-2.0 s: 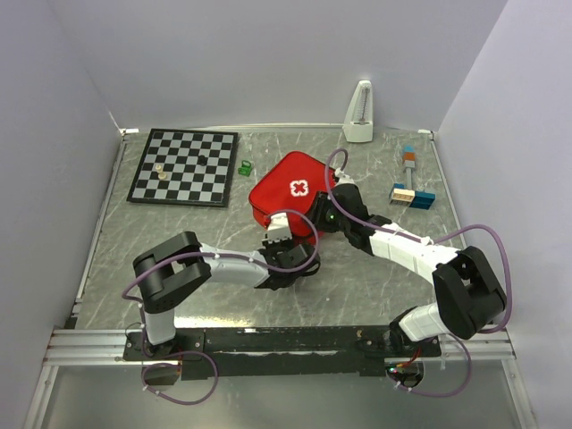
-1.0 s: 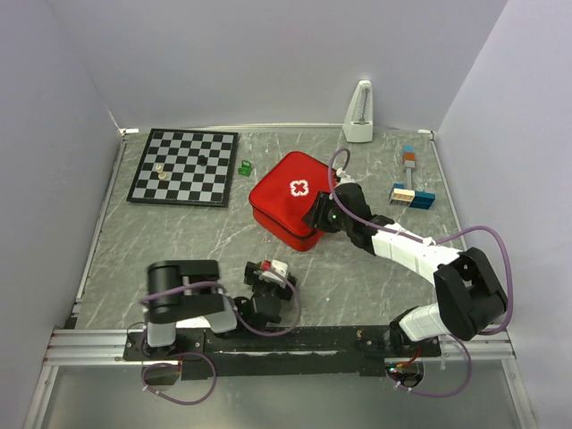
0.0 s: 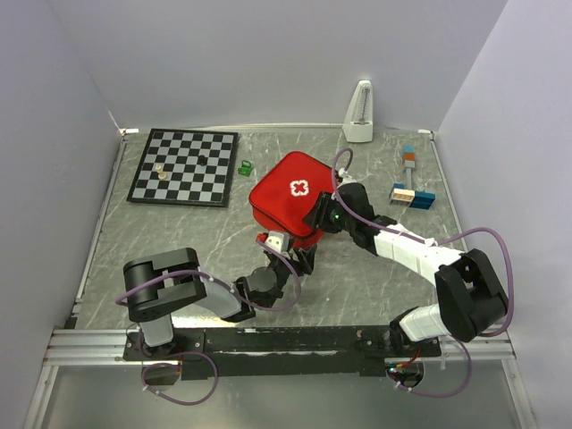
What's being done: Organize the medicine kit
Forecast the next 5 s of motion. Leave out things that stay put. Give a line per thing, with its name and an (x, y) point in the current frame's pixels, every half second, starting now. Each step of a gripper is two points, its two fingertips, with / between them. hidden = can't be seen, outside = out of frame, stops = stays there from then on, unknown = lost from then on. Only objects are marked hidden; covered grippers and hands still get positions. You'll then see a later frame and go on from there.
robot's left gripper: (296, 238)/(316, 244) (296, 245)/(311, 249) (301, 243)/(309, 244) stops
robot's right gripper: (303, 220)/(313, 222) (304, 220)/(313, 222) (303, 220)/(313, 222) (303, 220)/(312, 222) (303, 220)/(312, 222) (302, 220)/(312, 222) (303, 220)/(312, 223) (307, 227)/(318, 230) (312, 247)/(324, 252) (310, 241)/(320, 247) (307, 237)/(315, 242)

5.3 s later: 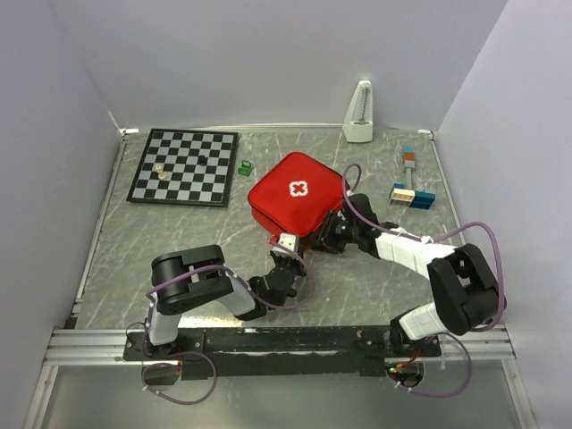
red first aid kit: (298, 198) (297, 198) (292, 198) (290, 198) (290, 198) (288, 196) (284, 193) (287, 196) (293, 202) stops
robot's left gripper: (304, 244)/(304, 244) (303, 245)/(303, 245) (301, 246)/(301, 246) (296, 245)/(296, 245) (293, 243)/(293, 243) (287, 241)/(287, 241) (269, 235)/(269, 235) (296, 245)/(296, 245) (323, 251)/(323, 251) stops
robot's right gripper: (306, 242)/(311, 246) (303, 232)/(313, 239) (303, 236)/(303, 236) (304, 234)/(304, 234) (304, 234)/(304, 234) (303, 233)/(303, 233) (315, 239)/(315, 239) (327, 221)/(338, 227) (327, 228)/(337, 234) (325, 234)/(332, 238) (324, 235)/(324, 235)

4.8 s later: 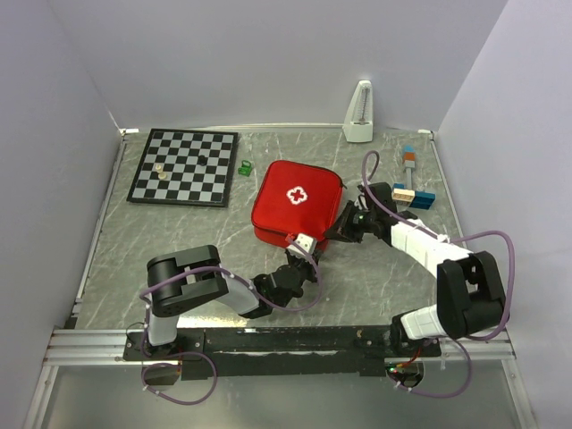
red first aid kit: (296, 205) (290, 203) (288, 204) (287, 204) (283, 204) (279, 203) (277, 203) (274, 203) (272, 204) (271, 207) (279, 213)
robot's left gripper: (322, 251)/(322, 251) (310, 249)/(310, 249) (284, 258)/(284, 258) (295, 250)/(313, 256) (306, 246)/(326, 251) (309, 243)/(317, 242) (302, 244)/(311, 242) (302, 243)/(302, 243) (284, 246)/(284, 246) (276, 249)/(276, 249) (261, 254)/(261, 254)
robot's right gripper: (325, 236)/(325, 236) (319, 234)/(319, 234) (317, 234)/(317, 234) (317, 234)/(317, 234) (311, 234)/(311, 234) (310, 233)/(310, 233) (306, 232)/(306, 232) (305, 232)/(305, 232) (303, 233)/(303, 233) (303, 234)/(303, 234) (319, 236)/(319, 236)

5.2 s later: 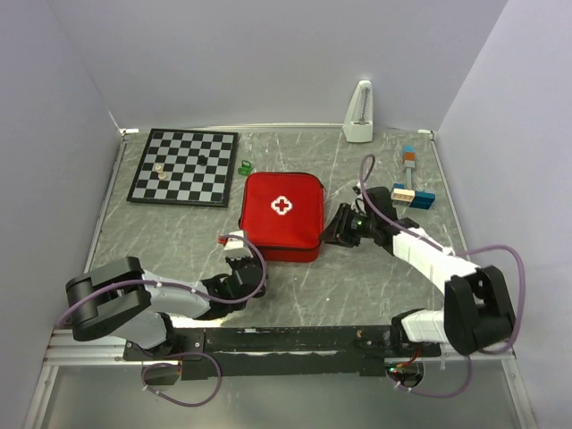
red first aid kit: (282, 215) (283, 216) (286, 216) (283, 216) (277, 217) (298, 214) (309, 214) (309, 214) (303, 214) (305, 216) (307, 219)
robot's left gripper: (262, 254)/(262, 254) (292, 258)/(292, 258) (300, 259)/(300, 259) (300, 260)/(300, 260) (299, 261)/(299, 261) (303, 264)/(303, 264) (299, 265)/(299, 265) (298, 265)/(298, 265) (297, 265)/(297, 265) (298, 268)/(298, 268) (301, 271)/(301, 271)
robot's right gripper: (319, 237)/(325, 240) (311, 248)/(323, 253) (308, 248)/(320, 256) (308, 246)/(313, 251) (312, 243)/(313, 244) (339, 236)/(340, 237) (349, 223)/(362, 235) (313, 245)/(329, 259) (309, 243)/(312, 248) (315, 244)/(316, 244) (325, 250)/(325, 251)

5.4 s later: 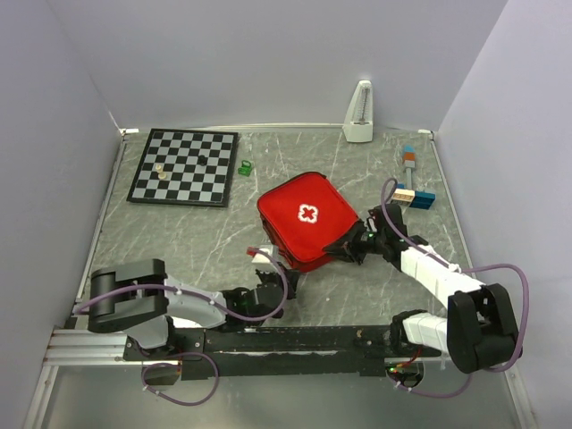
red first aid kit: (308, 221) (308, 224) (307, 224) (306, 225) (307, 226) (307, 226) (307, 226) (309, 228) (311, 232) (313, 236) (312, 239)
robot's left gripper: (297, 270)/(297, 270) (285, 270)/(285, 270) (263, 243)/(263, 243) (251, 231)/(252, 231) (217, 248)/(238, 237) (244, 206)/(268, 199) (272, 206)/(286, 206) (283, 252)/(295, 254) (243, 238)/(264, 234) (246, 204)/(270, 197) (267, 223)/(283, 220)
robot's right gripper: (326, 250)/(327, 251) (329, 257)/(330, 258) (334, 253)/(334, 253) (335, 251)/(336, 252) (337, 243)/(347, 249) (338, 239)/(352, 247) (335, 234)/(348, 242) (333, 193)/(350, 199) (327, 186)/(347, 192) (339, 238)/(359, 245) (334, 250)/(354, 257)

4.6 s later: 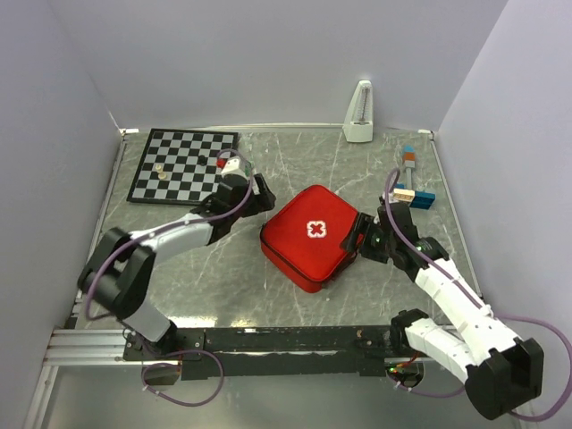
red first aid kit: (314, 237) (311, 239) (306, 241) (302, 241) (302, 241) (299, 238) (290, 231) stops
robot's left gripper: (250, 204)/(274, 198) (272, 228)/(286, 227) (265, 263)/(275, 265) (242, 254)/(257, 252) (249, 251)/(267, 248) (263, 254)/(275, 253) (267, 261)/(279, 260) (245, 247)/(261, 244) (236, 197)/(254, 189) (249, 204)/(267, 199) (234, 210)/(252, 203)
robot's right gripper: (341, 245)/(361, 252) (331, 246)/(351, 253) (316, 216)/(336, 220) (316, 217)/(336, 219) (333, 245)/(355, 248) (321, 236)/(342, 238) (307, 203)/(326, 205) (300, 222)/(323, 220) (306, 261)/(329, 262) (316, 245)/(336, 253) (300, 230)/(320, 236)

